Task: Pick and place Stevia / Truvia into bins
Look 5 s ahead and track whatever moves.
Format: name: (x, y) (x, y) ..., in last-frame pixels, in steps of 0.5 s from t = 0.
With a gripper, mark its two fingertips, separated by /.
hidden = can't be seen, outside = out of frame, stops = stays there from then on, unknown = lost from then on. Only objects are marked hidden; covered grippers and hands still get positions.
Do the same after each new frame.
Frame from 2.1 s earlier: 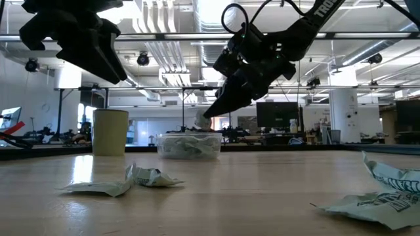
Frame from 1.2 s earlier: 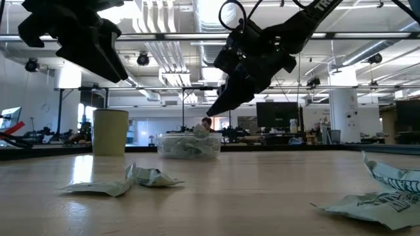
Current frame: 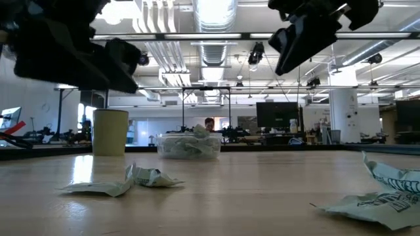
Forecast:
crumpled sweetener packet: (156, 177) (156, 177) (156, 177) (162, 177) (169, 176) (171, 176) (171, 176) (171, 176) (172, 176) (175, 176) (176, 176)
sweetener packet with bent corner: (102, 186) (102, 186) (102, 186) (116, 182) (127, 180) (131, 179) (131, 179) (131, 179) (134, 178) (140, 177) (141, 176)
robot's left gripper: (133, 88)/(110, 85) (156, 138)/(131, 144) (154, 158)/(127, 167) (159, 171)/(135, 181) (159, 170)/(143, 176) (165, 166)/(151, 173) (168, 158)/(155, 163) (171, 158)/(159, 164) (170, 159)/(157, 165) (176, 172)/(164, 179) (175, 172)/(161, 179)
robot's right gripper: (283, 72)/(278, 74) (304, 59)/(300, 61) stops

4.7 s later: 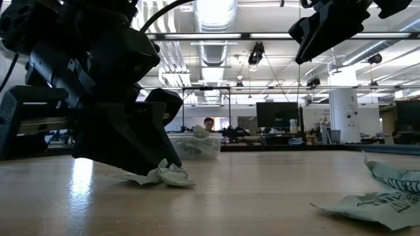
crumpled sweetener packet: (176, 176) (176, 176) (190, 169) (194, 145) (191, 116) (185, 105) (185, 119) (186, 132) (186, 138) stops
sweetener packet with bent corner: (141, 176) (141, 176) (144, 176) (150, 175) (154, 175) stops
robot's left gripper: (175, 172)/(162, 179) (174, 172)/(162, 179) (165, 177)/(165, 177) (183, 153)/(183, 153) (176, 111)/(176, 111) (174, 105)/(174, 105) (173, 120)/(173, 120) (172, 117)/(172, 122) stops
robot's right gripper: (303, 61)/(299, 63) (303, 61)/(299, 63) (303, 61)/(299, 63) (303, 61)/(299, 63) (299, 62)/(295, 64) (299, 62)/(295, 63) (300, 63)/(295, 65) (300, 63)/(295, 65) (316, 55)/(310, 59) outside outside

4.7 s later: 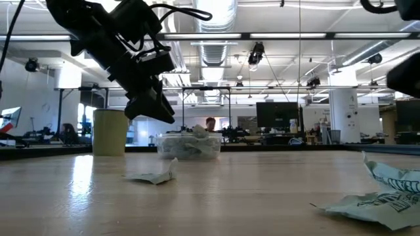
pale green sweetener packet: hidden hidden hidden hidden hidden hidden (339, 117) (263, 86) (239, 98) (214, 110) (201, 120)
robot's left gripper: (172, 114)/(172, 121) (172, 114)/(172, 121) (171, 115)/(171, 122) (171, 115)/(171, 122) (169, 118)/(169, 125) (169, 118)/(169, 124) (168, 118)/(168, 125) (166, 120)/(166, 127) (161, 95)/(161, 102) (140, 30)/(137, 30) (129, 14)/(122, 13)
robot's right gripper: outside outside outside outside outside outside (327, 116)/(324, 113) (255, 87)/(255, 84) (223, 104)/(223, 103) (197, 94)/(197, 94) (195, 114)/(196, 114)

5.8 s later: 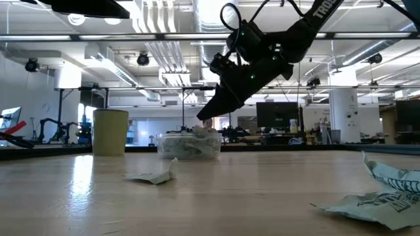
sweetener packet with bent corner: (154, 175) (154, 175) (154, 175) (154, 175) (154, 175) (158, 173) (165, 170) (175, 159) (180, 150) (179, 149) (179, 107)
robot's left gripper: (129, 14)/(123, 13) (121, 27)/(106, 24) (141, 70)/(120, 74) (161, 118)/(138, 123) (162, 159)/(139, 163) (166, 174)/(145, 180) (163, 175)/(152, 179) (169, 166)/(163, 167) (176, 150)/(171, 151) (173, 153)/(173, 153) (180, 105)/(180, 105)
robot's right gripper: (198, 118)/(199, 119) (231, 87)/(227, 92) (295, 70)/(283, 79) (303, 70)/(292, 78) stops

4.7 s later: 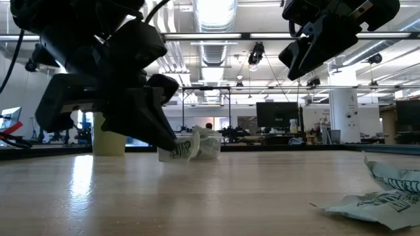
sweetener packet with bent corner: (179, 148) (178, 97) (178, 112) (178, 123) (177, 130) stops
robot's left gripper: (175, 149)/(175, 149) (175, 87)/(175, 87) (179, 113)/(179, 113) (178, 120)/(178, 120) (177, 116)/(178, 123) (178, 78)/(178, 84) (169, 77)/(163, 82) (171, 84)/(166, 89) (169, 80)/(163, 86) stops
robot's right gripper: (301, 72)/(292, 78) (297, 68)/(288, 75) (297, 69)/(287, 75) (297, 70)/(288, 76) (297, 70)/(288, 76) (309, 63)/(298, 71) (402, 16)/(366, 34) outside/(408, 14) outside/(400, 104) (389, 139)/(346, 137) (387, 179)/(345, 173)

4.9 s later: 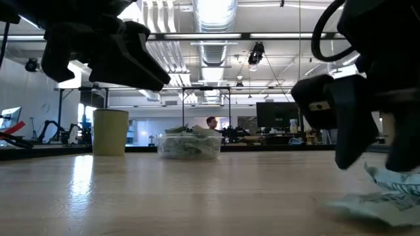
green printed Stevia packet: (398, 181) (402, 189) (393, 187) (375, 173) (305, 123) (253, 95) (220, 89) (211, 110) (203, 130) stops
robot's left gripper: (168, 81)/(162, 87) (167, 83)/(161, 89) (166, 84)/(160, 90) (166, 84)/(160, 91) (166, 84)/(160, 91) (166, 85)/(160, 91) (164, 88)/(157, 94) (163, 90)/(155, 97) stops
robot's right gripper: (377, 166)/(339, 161) (387, 180)/(347, 174) (367, 186)/(349, 183) (359, 187)/(357, 186) (296, 127)/(296, 127) (248, 74)/(248, 74) (220, 79)/(220, 79) (206, 104)/(206, 104) (203, 126)/(203, 126) (205, 132)/(205, 132) (205, 132)/(205, 132)

